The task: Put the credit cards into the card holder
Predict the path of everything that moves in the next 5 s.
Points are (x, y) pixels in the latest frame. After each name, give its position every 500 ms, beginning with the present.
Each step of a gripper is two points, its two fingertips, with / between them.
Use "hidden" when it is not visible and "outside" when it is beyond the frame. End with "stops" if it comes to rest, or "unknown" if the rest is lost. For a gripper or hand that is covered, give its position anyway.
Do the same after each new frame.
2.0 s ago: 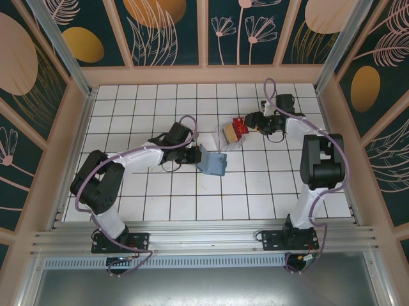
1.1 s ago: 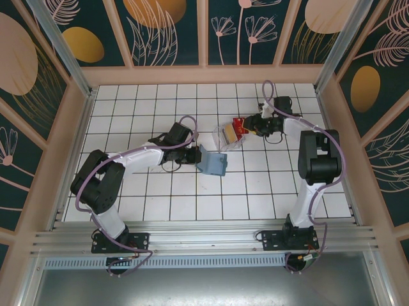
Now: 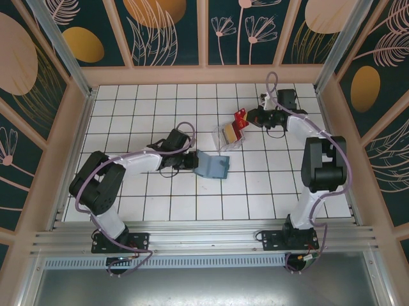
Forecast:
blue card holder: (212, 166) (207, 169) (205, 170) (204, 171) (204, 171) (204, 171) (202, 170) (199, 169) (196, 167) stops
red VIP credit card: (242, 119) (219, 151) (209, 178) (206, 172) (205, 170) (202, 169) (196, 169) (193, 169) (190, 168) stops
robot's left gripper: (196, 164)/(197, 164) (191, 171)/(191, 171) (190, 172)/(190, 172) (189, 173)/(190, 173) (189, 173)/(190, 173) (189, 173)/(189, 173) (187, 173)/(188, 173) (175, 168)/(180, 167) (175, 175)/(175, 174) stops
robot's right gripper: (244, 118)/(245, 118) (212, 165)/(212, 165) (213, 176)/(213, 176) (210, 171)/(210, 171) (208, 169)/(208, 169) (205, 169)/(205, 169) (199, 169)/(199, 169) (200, 170)/(200, 170) (198, 169)/(198, 169) (191, 168)/(191, 168) (191, 168)/(196, 169)

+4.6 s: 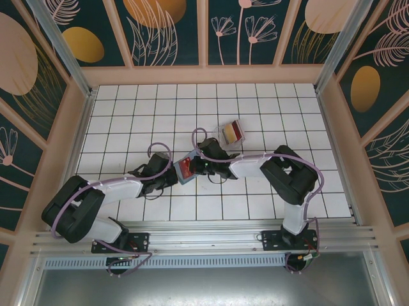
red VIP credit card: (187, 168) (189, 168) (190, 169) (192, 169) (193, 169) (193, 168) (193, 168) (192, 168) (193, 168) (195, 166) (197, 165)
robot's left gripper: (175, 177)/(175, 177) (175, 177)/(176, 177) (176, 174)/(177, 174) (174, 167)/(175, 167) (176, 172)/(176, 172) (178, 171)/(179, 171) (176, 171)/(176, 170) (173, 152)/(173, 152) (182, 157)/(183, 157) (177, 177)/(178, 177) (185, 170)/(189, 168)
robot's right gripper: (191, 167)/(191, 168) (192, 169)/(197, 169) (197, 162)/(202, 162) (196, 159)/(199, 158) (197, 160)/(200, 160) (191, 161)/(194, 161) (192, 160)/(195, 160) (208, 166)/(212, 166) (216, 172)/(219, 173) (195, 159)/(198, 159) (193, 153)/(197, 153)

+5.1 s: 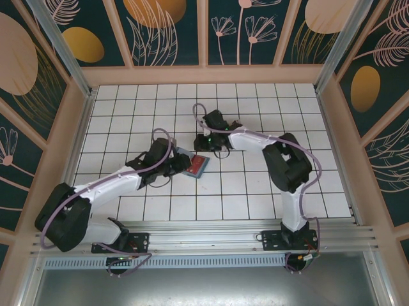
robot's left gripper: (184, 164)/(189, 162) (176, 156)/(181, 153) (188, 133)/(193, 131) (184, 150)/(189, 148) (182, 149)/(187, 148) (187, 133)/(193, 131) (203, 126)/(210, 124) (214, 131)/(221, 129) (213, 136)/(221, 134) stops
robot's right gripper: (196, 148)/(200, 148) (197, 161)/(200, 161) (186, 176)/(190, 176) (191, 175)/(195, 175) (198, 171)/(201, 171) (220, 141)/(226, 142) (241, 125)/(253, 128) (238, 127)/(250, 129) stops

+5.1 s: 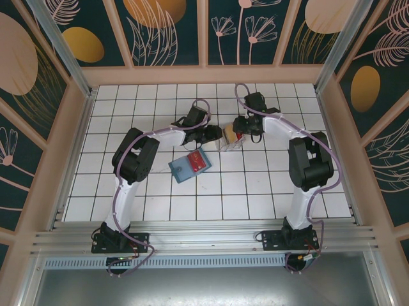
red credit card with black stripe: (237, 131) (238, 130) (239, 129) (238, 128) (228, 136) (215, 147) (203, 157) (197, 164) (196, 163) (194, 163) (190, 163)
robot's left gripper: (213, 138)/(220, 135) (213, 138)/(220, 135) (213, 138)/(220, 135) (213, 138)/(220, 135) (213, 138)/(220, 135) (207, 128)/(215, 126) (176, 163)/(185, 160) (163, 171)/(170, 167) stops
robot's right gripper: (237, 128)/(248, 129) (239, 127)/(247, 128) (240, 126)/(246, 127) (241, 125)/(244, 125) (241, 122)/(241, 122) (232, 123)/(232, 123) (204, 155)/(205, 155) (199, 161)/(200, 161) (198, 161)/(198, 161) (196, 160)/(196, 160) (192, 161)/(192, 161)

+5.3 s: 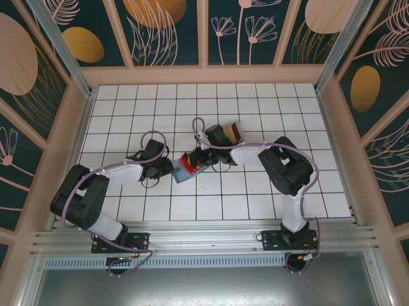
robot's left gripper: (164, 170)/(170, 167) (165, 170)/(170, 167) (165, 169)/(170, 167) (165, 169)/(170, 167) (166, 169)/(170, 167) (166, 169)/(170, 167) (166, 168)/(172, 166) (174, 167)/(182, 165) (174, 168)/(185, 167) (169, 170)/(181, 170) (171, 172)/(181, 172)
robot's right gripper: (189, 161)/(189, 161) (190, 162)/(190, 162) (189, 164)/(193, 164) (196, 162)/(199, 162) (196, 164)/(198, 163) (189, 166)/(191, 165) stops

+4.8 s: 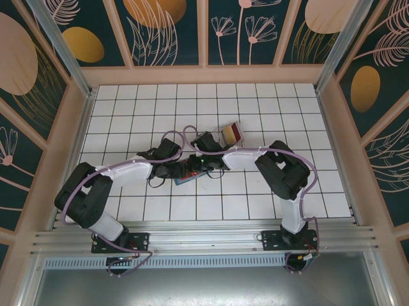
robot's left gripper: (170, 172)/(182, 172) (173, 171)/(173, 171) (173, 161)/(174, 161) (174, 159)/(175, 159) (174, 158)/(175, 158) (174, 159)/(175, 159) (173, 160)/(174, 160) (172, 162)/(172, 162) (171, 162)/(172, 162) (170, 162)/(171, 162) (173, 158)/(173, 158)
robot's right gripper: (189, 167)/(191, 167) (189, 167)/(191, 167) (188, 165)/(192, 165) (185, 163)/(192, 163) (181, 164)/(190, 164) (180, 165)/(191, 165) (179, 166)/(190, 166) (178, 169)/(188, 168) (176, 169)/(187, 169) (176, 168)/(187, 168) (180, 165)/(189, 164)

